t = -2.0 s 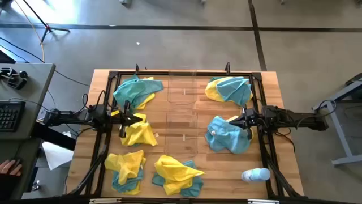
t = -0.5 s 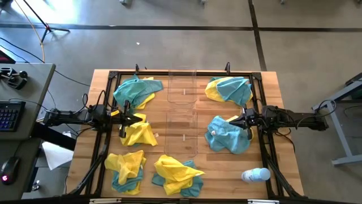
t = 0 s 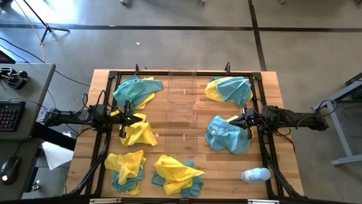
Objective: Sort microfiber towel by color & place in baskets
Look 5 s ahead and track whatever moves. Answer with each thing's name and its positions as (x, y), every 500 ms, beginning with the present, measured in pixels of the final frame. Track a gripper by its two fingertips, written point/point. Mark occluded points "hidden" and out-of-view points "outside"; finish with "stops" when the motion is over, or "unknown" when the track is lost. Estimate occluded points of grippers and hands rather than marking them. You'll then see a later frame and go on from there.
robot's right gripper: (229, 123)/(229, 123) (229, 123)/(229, 123) (229, 123)/(229, 123) (229, 123)/(229, 123) (232, 112)/(232, 112) (238, 84)/(238, 84) (237, 79)/(239, 78) (235, 90)/(244, 90) (231, 90)/(240, 91) (232, 91)/(237, 93) (234, 91)/(235, 91)

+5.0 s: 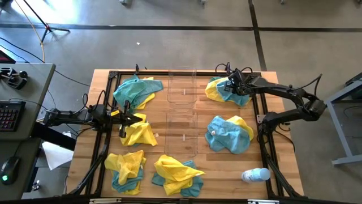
blue microfiber towel: (234, 91) (234, 90) (243, 75) (212, 61) (193, 64) (182, 83) (180, 91) stops
robot's right gripper: (234, 91)/(235, 91) (234, 85)/(234, 85) (241, 56)/(241, 56) (227, 34)/(227, 34) (195, 38)/(195, 38) (180, 64)/(180, 64) (177, 84)/(177, 84) (180, 93)/(180, 93) (181, 93)/(181, 93) (185, 92)/(187, 87) (179, 83)/(179, 83)

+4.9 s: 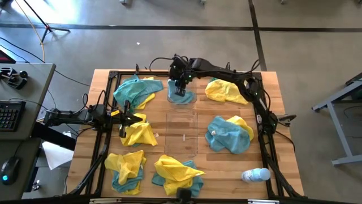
robot's left gripper: (143, 120)/(143, 120) (143, 120)/(143, 120) (143, 120)/(143, 120) (143, 120)/(143, 120) (143, 120)/(143, 120) (143, 120)/(143, 120) (143, 120)/(143, 120) (143, 120)/(143, 120) (140, 117)/(140, 117) (137, 102)/(137, 102) (143, 106)/(143, 106)
robot's right gripper: (177, 85)/(177, 83) (185, 86)/(186, 86) (177, 86)/(178, 83) (181, 90)/(181, 90) (183, 91)/(183, 91) (184, 91)/(184, 91) (181, 80)/(181, 80) (197, 94)/(197, 94) (209, 115)/(209, 115) (216, 118)/(216, 118) (215, 124)/(215, 124)

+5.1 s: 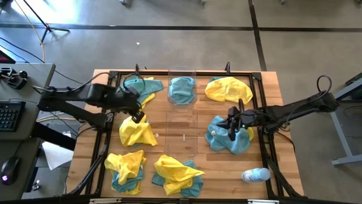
yellow microfiber towel: (137, 131) (137, 131) (137, 132) (136, 129) (139, 126) (163, 122) (182, 127) (180, 134) stops
robot's left gripper: (141, 108)/(141, 108) (133, 118)/(137, 120) (136, 126)/(140, 131) (133, 127)/(134, 128) (132, 114)/(132, 114) (157, 106)/(157, 106) (177, 115)/(177, 115) (178, 126)/(178, 126) (185, 128)/(185, 128) (185, 131)/(185, 131) (187, 134)/(187, 134)

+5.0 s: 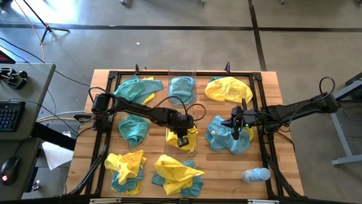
robot's left gripper: (187, 134)/(187, 134) (184, 128)/(185, 132) (181, 125)/(182, 129) (180, 126)/(180, 130) (164, 126)/(164, 128) (145, 121)/(145, 121) (139, 118)/(139, 118) (139, 120)/(139, 120) (139, 119)/(139, 119) (141, 116)/(141, 116) (142, 116)/(142, 116)
robot's right gripper: (221, 124)/(221, 124) (221, 124)/(221, 124) (221, 124)/(221, 124) (221, 124)/(221, 124) (224, 120)/(224, 120) (234, 129)/(236, 127) (235, 136)/(238, 132) (230, 125)/(230, 125) (233, 128)/(234, 127) (233, 139)/(239, 137) (231, 138)/(231, 138)

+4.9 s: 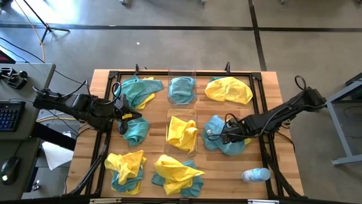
blue microfiber towel with white tag: (223, 136) (219, 127) (214, 86) (193, 75) (183, 82) (182, 86) stops
robot's left gripper: (142, 116)/(142, 116) (144, 115)/(144, 115) (147, 117)/(147, 117) (148, 111)/(148, 111) (148, 108)/(148, 108) (148, 108)/(148, 108) (148, 107)/(148, 107) (147, 103)/(147, 103) (147, 104)/(147, 104) (147, 104)/(149, 107) (148, 110)/(149, 114)
robot's right gripper: (231, 140)/(232, 139) (232, 116)/(232, 116) (224, 77)/(224, 77) (203, 54)/(203, 54) (184, 66)/(184, 66) (177, 79)/(177, 79) (177, 88)/(177, 88) (181, 90)/(182, 87) (184, 81)/(187, 77) (190, 89)/(193, 85) (208, 112)/(209, 111)

